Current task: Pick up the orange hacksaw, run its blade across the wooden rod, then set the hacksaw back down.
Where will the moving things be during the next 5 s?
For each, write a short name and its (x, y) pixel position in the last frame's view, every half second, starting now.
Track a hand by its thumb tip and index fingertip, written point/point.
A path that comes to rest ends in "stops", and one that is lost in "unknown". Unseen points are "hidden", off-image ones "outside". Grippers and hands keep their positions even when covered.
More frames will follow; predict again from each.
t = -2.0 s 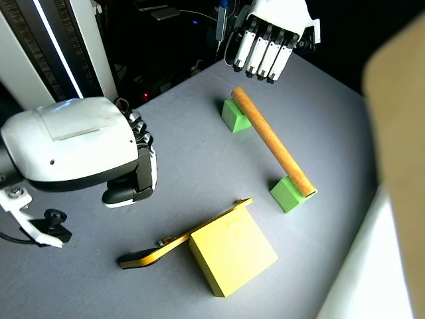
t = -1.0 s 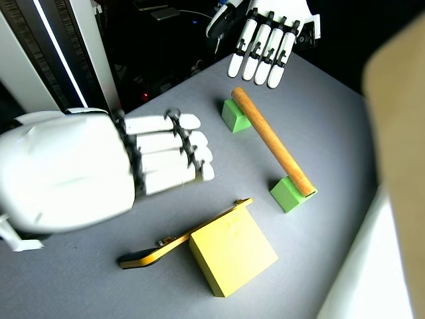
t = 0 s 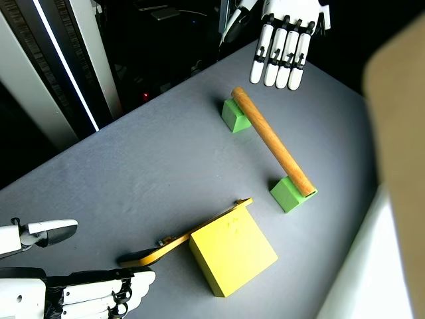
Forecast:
orange hacksaw: (183, 237) (183, 237) (183, 237) (183, 237) (183, 237) (183, 237) (183, 237) (183, 237) (183, 236) (182, 233) (181, 221)
left robot hand: (76, 225)/(155, 275) (86, 232)/(151, 276) (107, 235)/(166, 289) (127, 231)/(179, 282) (139, 231)/(189, 284) (143, 231)/(193, 283) (150, 224)/(197, 273) (160, 224)/(204, 272) (163, 232)/(205, 271) (162, 246)/(199, 263) (164, 232)/(186, 235)
right robot hand: (224, 41)/(254, 82) (211, 27)/(241, 70) (194, 17)/(221, 62) (196, 23)/(223, 67) (200, 37)/(229, 79) (199, 49)/(229, 90) (200, 58)/(230, 98) (201, 65)/(232, 104) stops

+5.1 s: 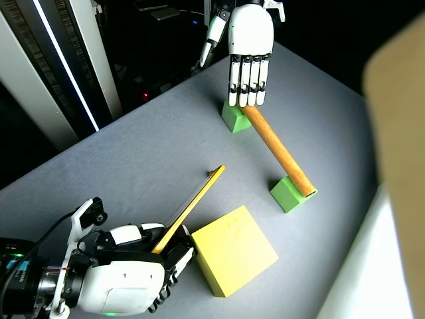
orange hacksaw: (181, 219) (183, 200) (191, 194) (204, 190) (225, 178) (241, 159) (252, 156) (259, 148) (262, 139) (266, 129) (271, 124)
left robot hand: (164, 227)/(183, 228) (170, 205)/(190, 204) (176, 201)/(196, 200) (186, 198)/(205, 200) (203, 185)/(224, 187) (221, 165)/(243, 165) (233, 163)/(255, 162) (241, 156)/(261, 155) (246, 145)/(264, 144) (251, 135)/(266, 133) (255, 129)/(271, 127)

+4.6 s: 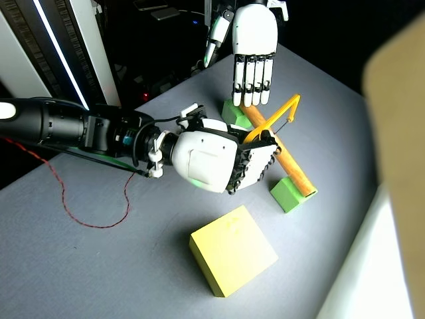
orange hacksaw: (267, 127) (272, 123) (277, 120) (263, 141) (257, 144) (237, 155) (212, 170) (199, 184) (201, 196) (201, 208) (196, 215)
left robot hand: (252, 133)/(267, 131) (256, 128)/(272, 127) (261, 122)/(277, 122) (241, 150)/(257, 150) (237, 147)/(258, 149) (217, 156)/(236, 160) (192, 170)/(208, 176) (173, 177)/(188, 193) (165, 172)/(180, 213) (157, 164)/(171, 232) (167, 124)/(185, 194)
right robot hand: (205, 66)/(236, 105) (206, 66)/(237, 105) (207, 66)/(237, 104) (206, 66)/(237, 105) (206, 66)/(236, 104) (206, 66)/(237, 105) (206, 66)/(237, 105) (208, 66)/(239, 105) (211, 64)/(242, 104) (212, 59)/(243, 100) (208, 42)/(236, 76)

